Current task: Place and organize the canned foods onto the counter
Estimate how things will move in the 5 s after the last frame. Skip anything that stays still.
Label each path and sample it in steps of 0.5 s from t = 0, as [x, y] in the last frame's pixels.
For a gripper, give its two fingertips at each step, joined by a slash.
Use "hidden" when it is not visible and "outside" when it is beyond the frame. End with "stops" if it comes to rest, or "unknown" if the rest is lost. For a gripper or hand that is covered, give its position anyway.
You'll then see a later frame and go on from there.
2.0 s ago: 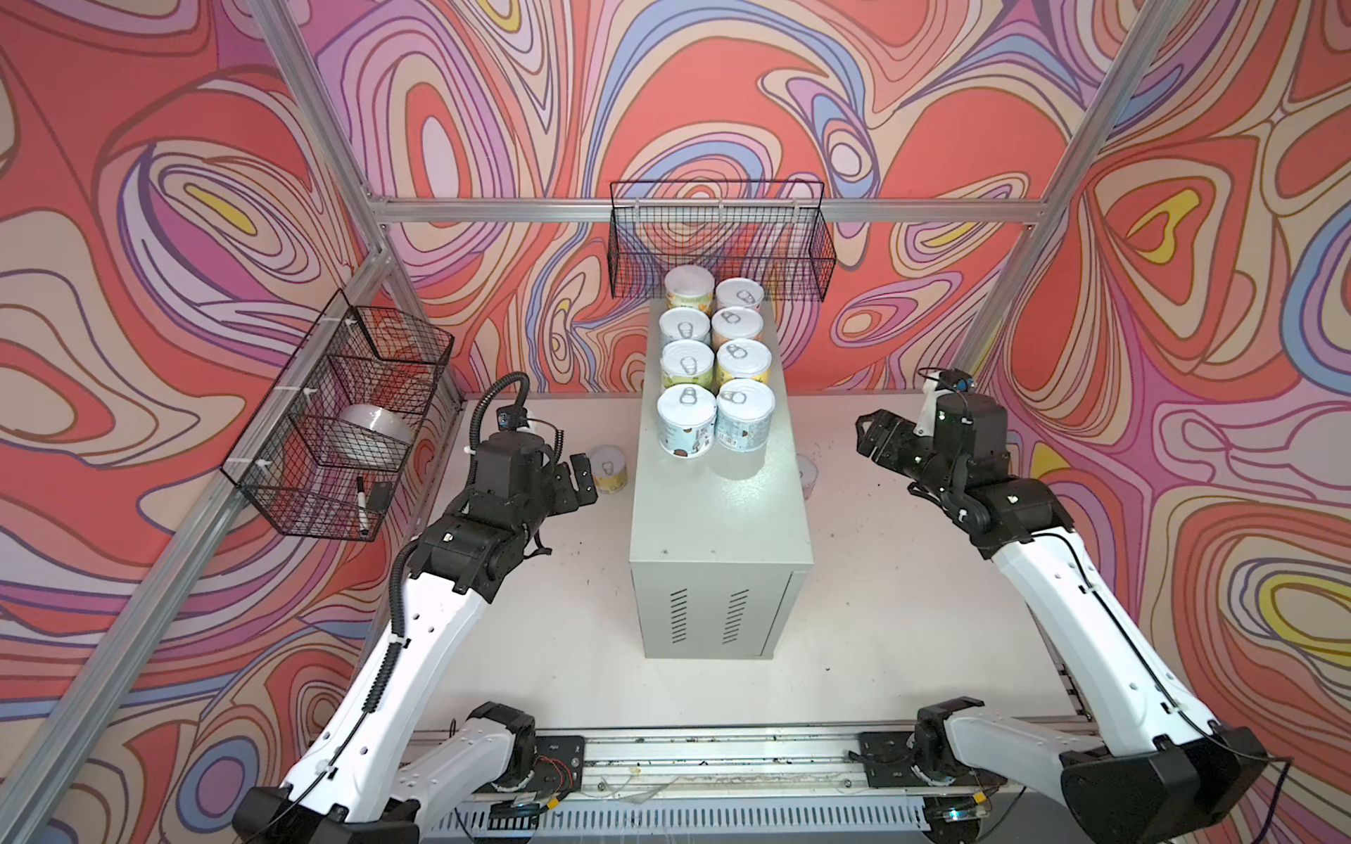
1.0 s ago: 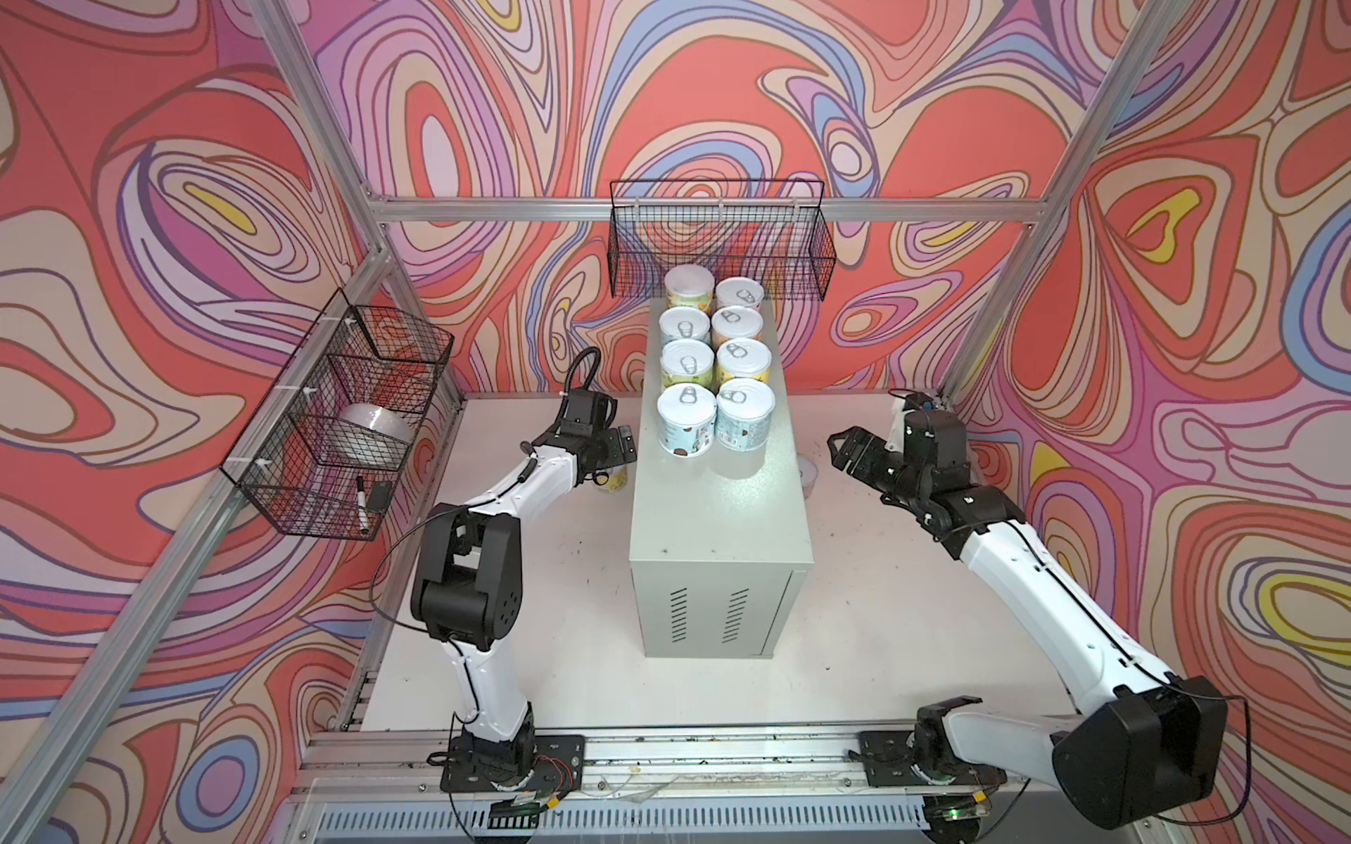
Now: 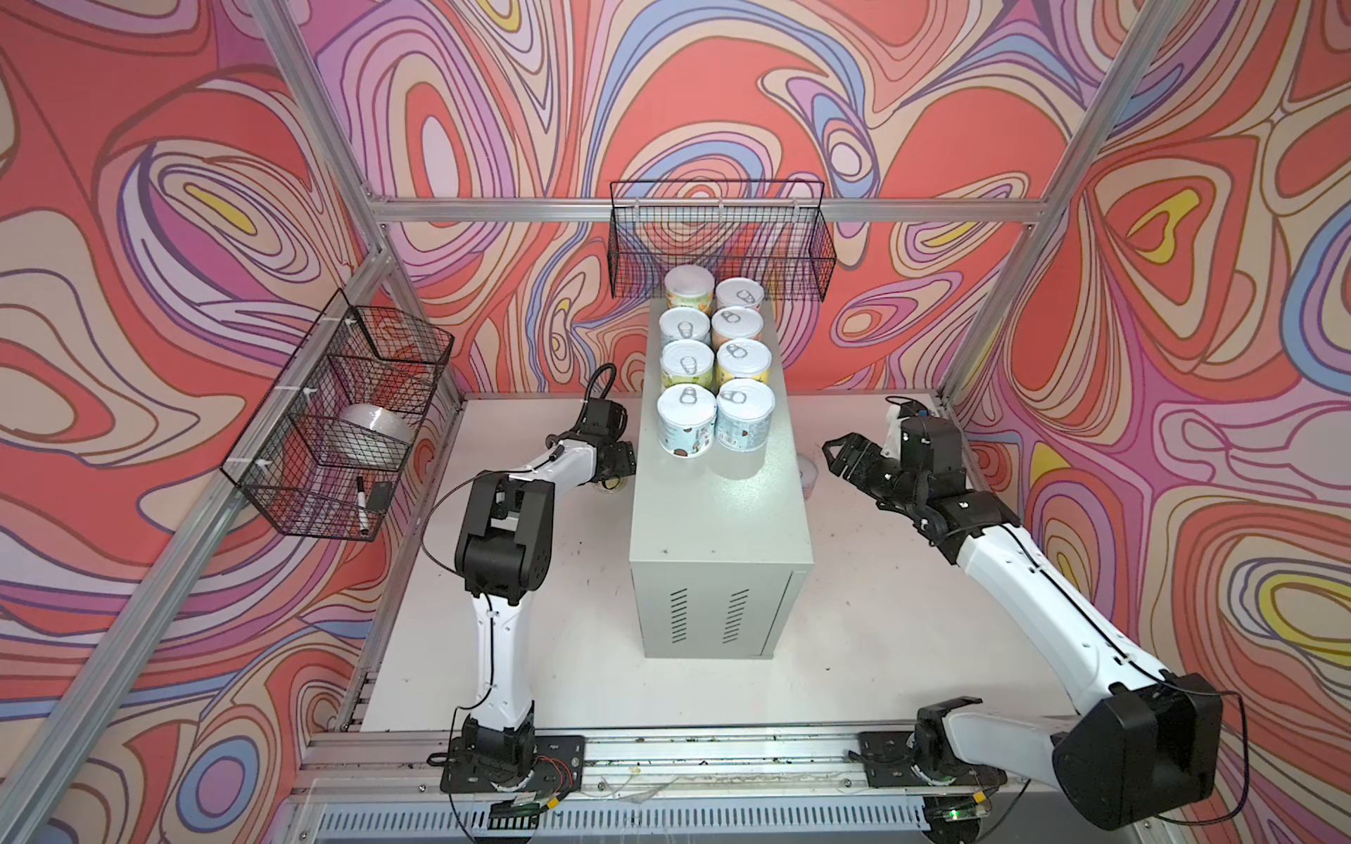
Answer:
yellow can with pull-tab lid: [612, 468] [608, 466] [604, 483] [602, 512] [582, 521] hidden [610, 473] [646, 482] [672, 487] stops
robot's left gripper: [589, 470]/[626, 462] [592, 465]/[619, 459] [586, 481]/[618, 476] [584, 513]/[620, 509] [566, 517]/[605, 513] [520, 486]/[569, 489] [552, 453]/[602, 468] [634, 454]/[680, 480] [650, 465]/[694, 491] [664, 460]/[708, 486] [662, 446]/[722, 480]

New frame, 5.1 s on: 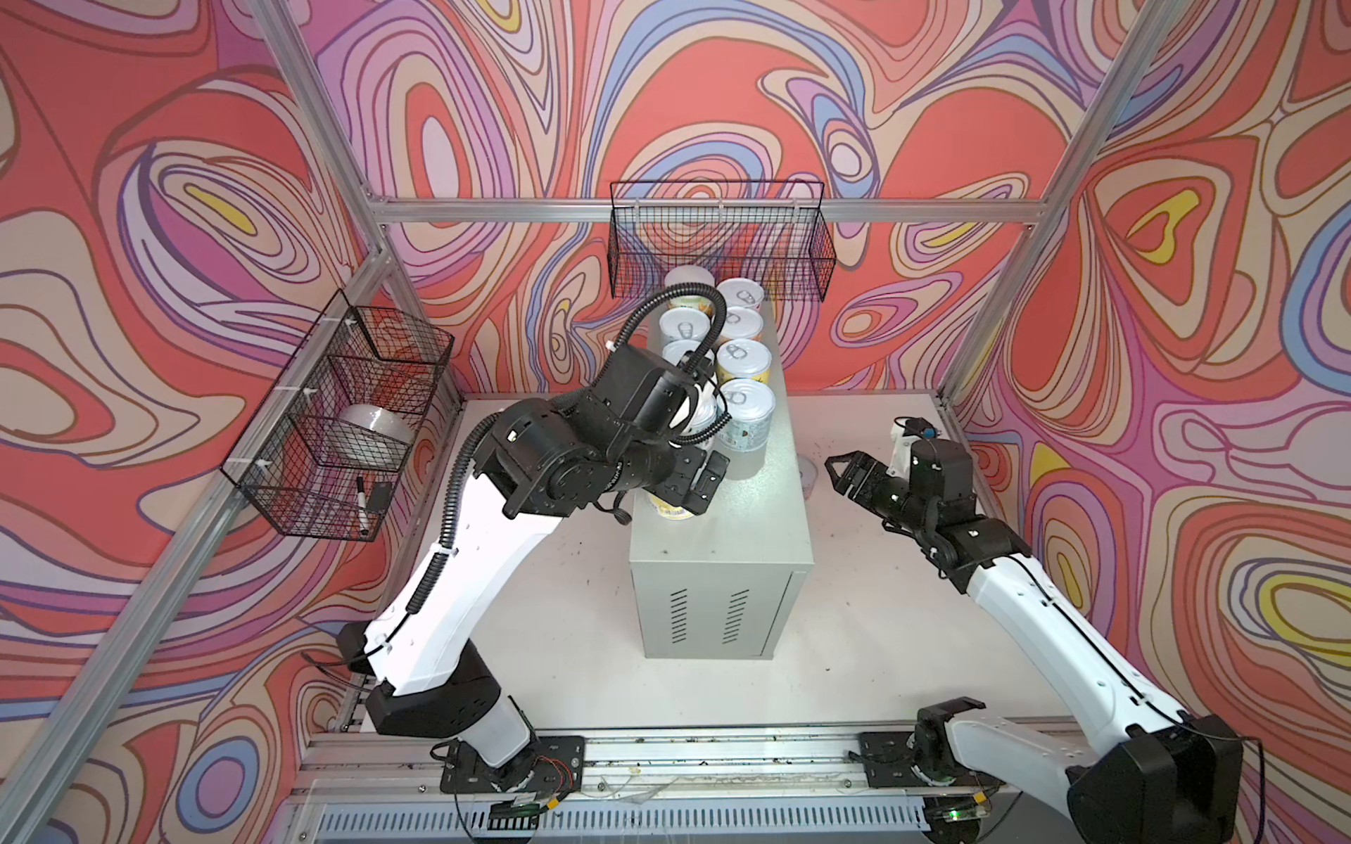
robot's left gripper: [661, 440]/[722, 474] [595, 429]/[662, 461] [593, 485]/[639, 506] [615, 480]/[660, 501] [580, 488]/[646, 512] [511, 530]/[580, 532] [523, 515]/[576, 498] [540, 496]/[585, 477] [546, 498]/[588, 480] stops
robot's right gripper: [828, 461]/[859, 479] [828, 457]/[859, 475] [829, 445]/[860, 463] [829, 448]/[861, 466] [823, 453]/[857, 471] [811, 464]/[848, 481] [807, 467]/[850, 481] [782, 468]/[827, 476] [770, 470]/[813, 476] [778, 472]/[814, 479] [782, 474]/[817, 481]

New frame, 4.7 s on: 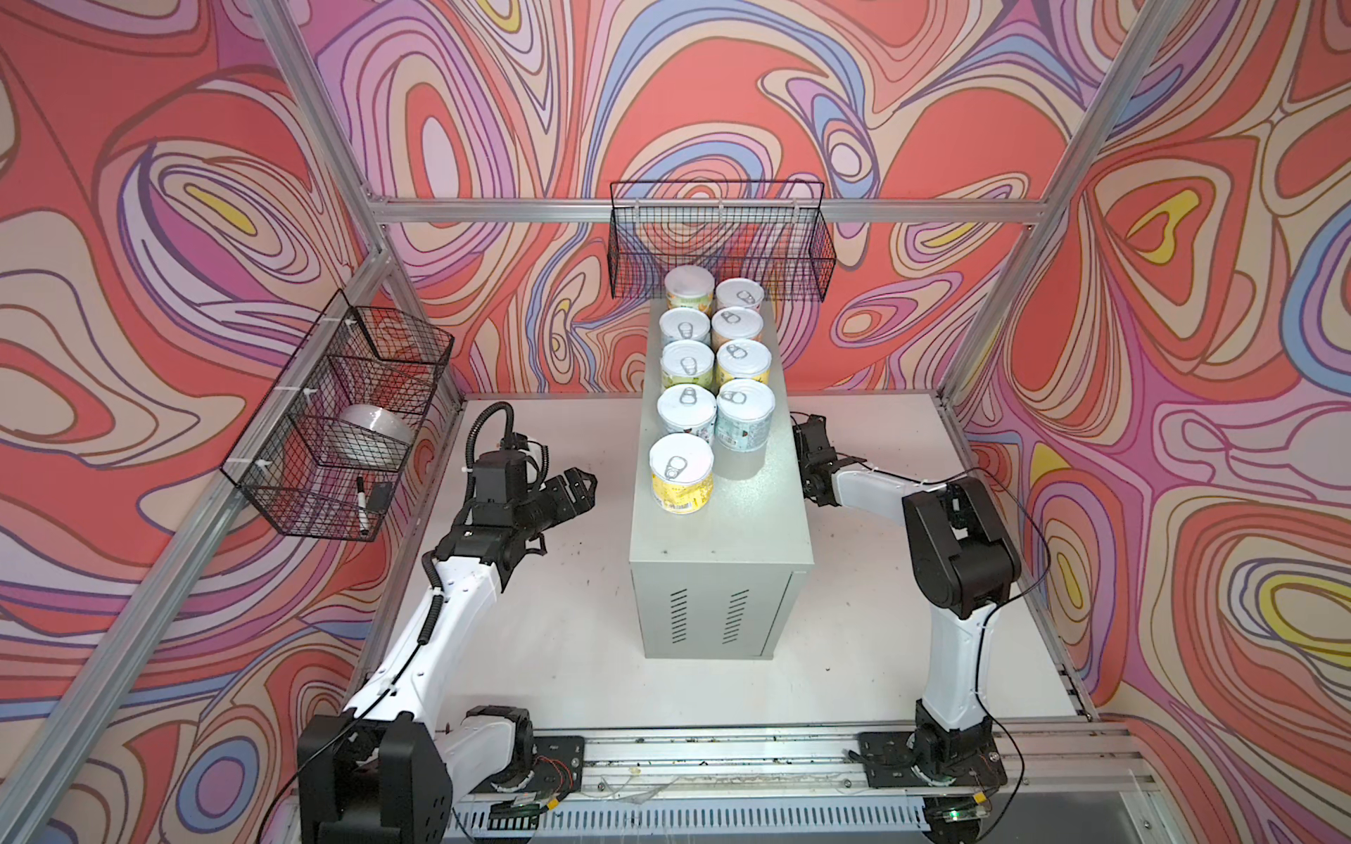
pink can with pull-tab lid: hidden hidden [842, 455] [856, 442] [825, 447] [776, 465] [761, 469] stops
robot's left gripper: [556, 498]/[594, 480] [560, 498]/[600, 482] [561, 489]/[605, 475] [550, 481]/[597, 468] [551, 471]/[600, 461] [563, 471]/[613, 464] [568, 472]/[617, 466] [569, 472]/[618, 466] [570, 465]/[620, 459] [572, 462]/[622, 457] [592, 460]/[645, 463]
robot's right gripper: [781, 471]/[814, 477] [790, 485]/[826, 491] [838, 445]/[881, 450] [835, 437]/[887, 430] [778, 451]/[830, 431] [750, 467]/[799, 442] [725, 477]/[772, 451] [722, 474]/[768, 448] [718, 462]/[770, 435] [741, 438]/[795, 414] [799, 438]/[856, 424]

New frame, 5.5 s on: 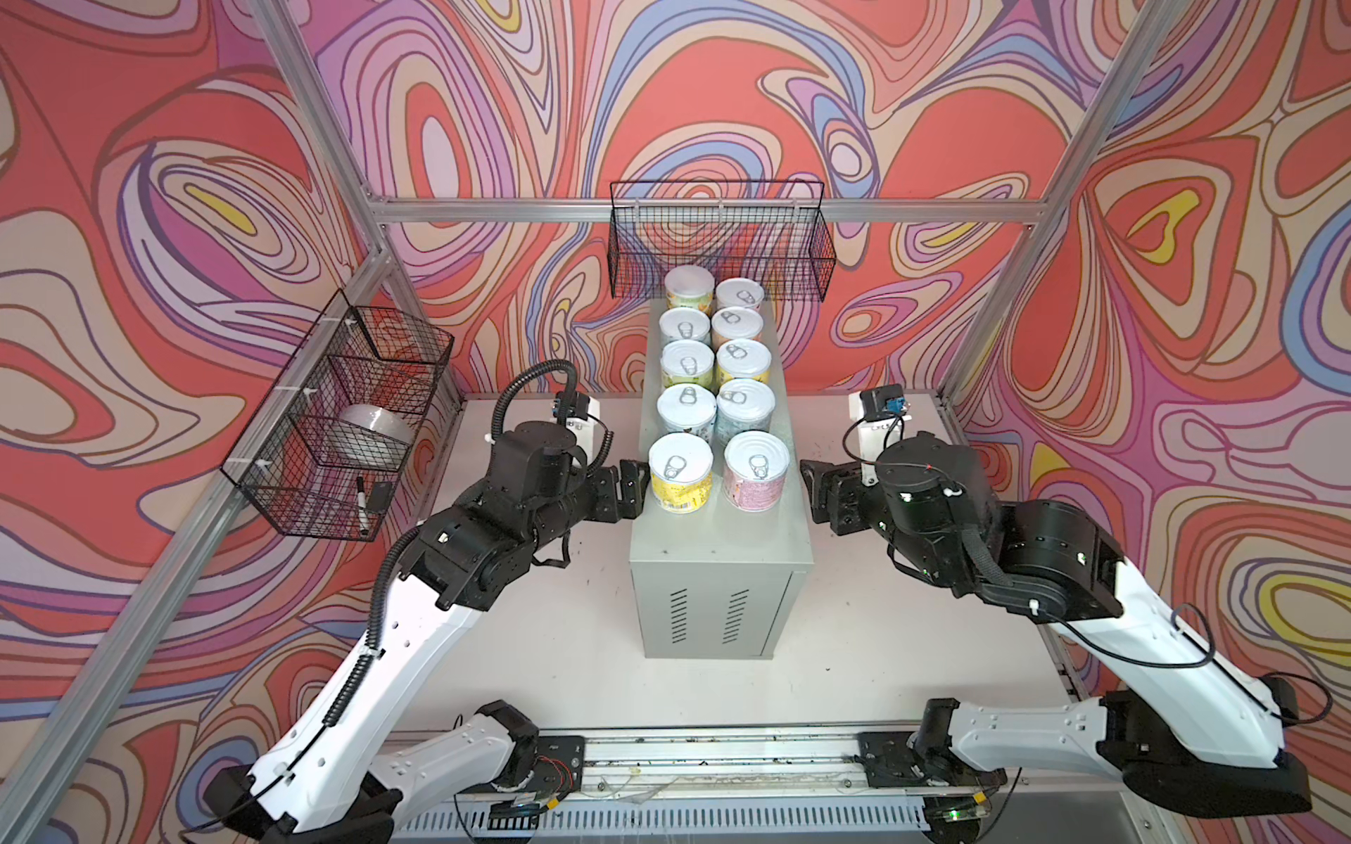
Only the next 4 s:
robot's left gripper: [595, 466]/[649, 470] [601, 461]/[654, 463] [602, 460]/[656, 462] [591, 454]/[651, 455] [503, 480]/[566, 464] [493, 535]/[549, 513] [487, 549]/[544, 535] [507, 529]/[561, 525] [506, 511]/[558, 505]
robot's right gripper: [803, 465]/[859, 453] [786, 465]/[841, 452] [791, 463]/[847, 450] [824, 462]/[883, 454] [840, 452]/[900, 455] [830, 489]/[880, 500] [842, 493]/[893, 498] [871, 502]/[920, 512] [863, 487]/[912, 495]

